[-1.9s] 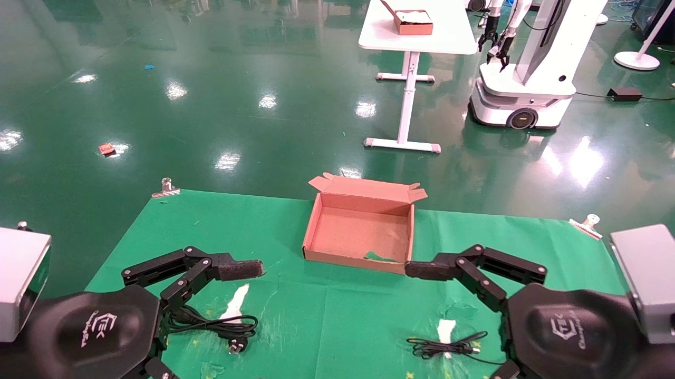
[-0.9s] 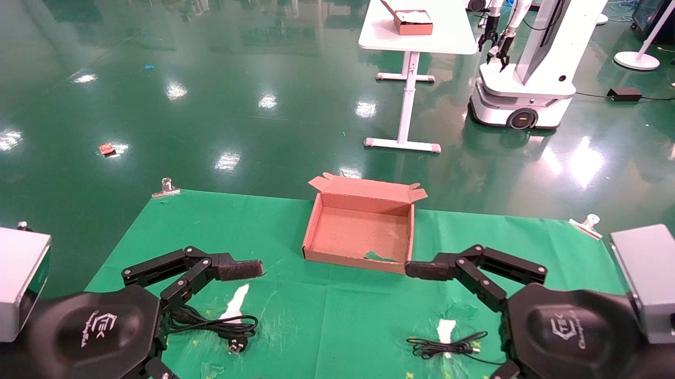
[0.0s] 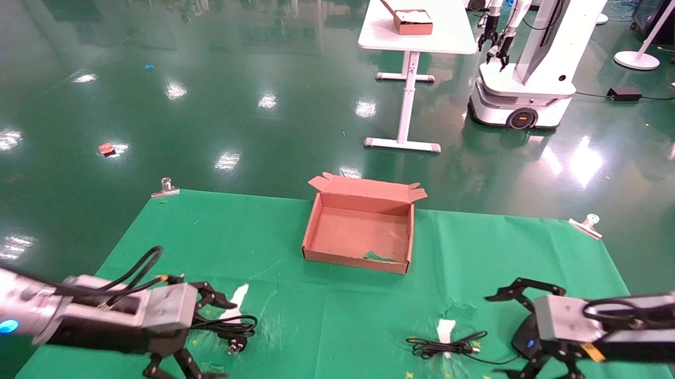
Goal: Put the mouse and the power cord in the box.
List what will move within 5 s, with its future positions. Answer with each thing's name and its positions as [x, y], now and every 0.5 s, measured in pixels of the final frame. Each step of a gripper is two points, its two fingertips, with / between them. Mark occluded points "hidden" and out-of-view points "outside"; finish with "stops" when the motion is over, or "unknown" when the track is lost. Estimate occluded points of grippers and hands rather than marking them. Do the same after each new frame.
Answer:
black coiled power cord: [213, 326] [213, 326] [213, 326] [214, 326] [214, 325] [215, 324] [208, 279] [220, 164] [283, 64] [288, 80] [298, 106]
black wired mouse: [533, 339] [533, 339] [533, 339] [533, 339] [533, 339] [533, 339] [523, 331] [501, 288] [392, 220] [370, 247] [370, 243]
robot's left gripper: [232, 353]/[238, 301] [209, 329]/[216, 287] [198, 337]/[209, 296] [195, 340]/[208, 300] [200, 335]/[209, 304] [204, 327]/[209, 312] [204, 301]/[205, 295] [225, 176]/[223, 170] [283, 75]/[279, 69] [284, 90]/[281, 85] [296, 112]/[294, 106]
robot's right gripper: [478, 350]/[475, 297] [472, 350]/[462, 305] [473, 357]/[461, 314] [475, 359]/[462, 317] [470, 353]/[461, 323] [465, 344]/[462, 332] [467, 327]/[467, 322] [494, 222]/[495, 217] [402, 178]/[404, 174] [385, 218]/[386, 215] [389, 217]/[391, 213]

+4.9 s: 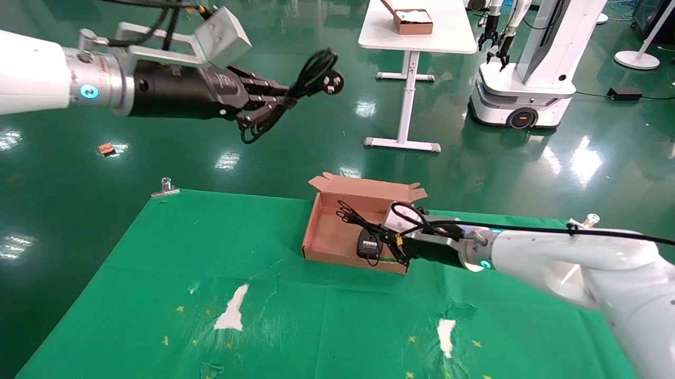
black coiled power cord: [290, 95] [331, 149] [365, 210] [359, 226] [355, 240] stops
robot's left gripper: [291, 105]/[289, 100] [331, 154]/[330, 148] [359, 204]/[358, 199] [352, 191]/[349, 185] [356, 207]/[350, 194] [357, 235]/[342, 208] [339, 257]/[320, 217] [300, 299]/[286, 239] outside/[253, 285] stops
robot's right gripper: [385, 222]/[387, 218] [437, 173]/[441, 163] [539, 130]/[549, 92] [556, 140]/[570, 84] [544, 141]/[561, 83] [503, 164]/[522, 108] [465, 203]/[483, 146] [432, 269]/[446, 202] [412, 364]/[417, 272] [411, 369]/[416, 276] [412, 363]/[417, 272]

